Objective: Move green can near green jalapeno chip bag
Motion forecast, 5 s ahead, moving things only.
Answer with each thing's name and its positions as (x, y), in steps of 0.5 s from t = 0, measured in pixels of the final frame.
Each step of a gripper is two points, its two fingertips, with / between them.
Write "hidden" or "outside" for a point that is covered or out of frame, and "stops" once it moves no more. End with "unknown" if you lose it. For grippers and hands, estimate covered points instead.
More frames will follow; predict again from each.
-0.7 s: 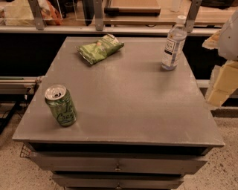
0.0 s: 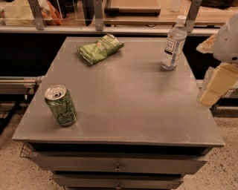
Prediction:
green soda can: (61, 106) (61, 106) (61, 106) (61, 106) (61, 106) (61, 106) (61, 105) (61, 104) (60, 102) (65, 92) (72, 87)
robot gripper: (200, 107)/(197, 49) (153, 112)/(157, 67) (134, 112)/(142, 71) (122, 123)/(129, 78) (105, 128)/(113, 81) (85, 131)/(96, 83) (71, 128)/(84, 86) (60, 123)/(73, 89) (48, 119)/(62, 93) (55, 107)/(68, 85) (63, 103)/(75, 79)

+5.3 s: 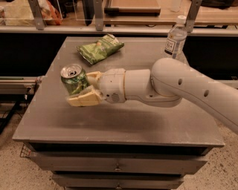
green soda can: (76, 84) (81, 73) (92, 54) (105, 45) (110, 45) (105, 43) (100, 41) (103, 45) (108, 50) stops
robot gripper: (68, 100)/(80, 76) (73, 88)/(85, 66) (84, 66)/(96, 47) (96, 56)/(108, 38) (100, 54)/(113, 39) (96, 52)/(109, 37) (91, 50)/(105, 35) (92, 55)/(111, 35) (91, 65)/(125, 34) (97, 65)/(131, 35) (113, 69)/(147, 40)

